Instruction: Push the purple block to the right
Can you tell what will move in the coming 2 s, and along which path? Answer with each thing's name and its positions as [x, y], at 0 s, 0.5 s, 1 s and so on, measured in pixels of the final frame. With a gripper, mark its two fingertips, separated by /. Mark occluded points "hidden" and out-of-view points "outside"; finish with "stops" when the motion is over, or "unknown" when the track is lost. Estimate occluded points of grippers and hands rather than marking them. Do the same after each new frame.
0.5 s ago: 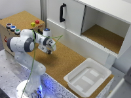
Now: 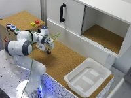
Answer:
purple block: [49, 52] [49, 52] [50, 52] [51, 53] [52, 53]
gripper: [50, 49]/[45, 46] [45, 46]/[39, 43] [46, 47]/[42, 45] [46, 48]/[46, 48] [51, 50]/[51, 50]

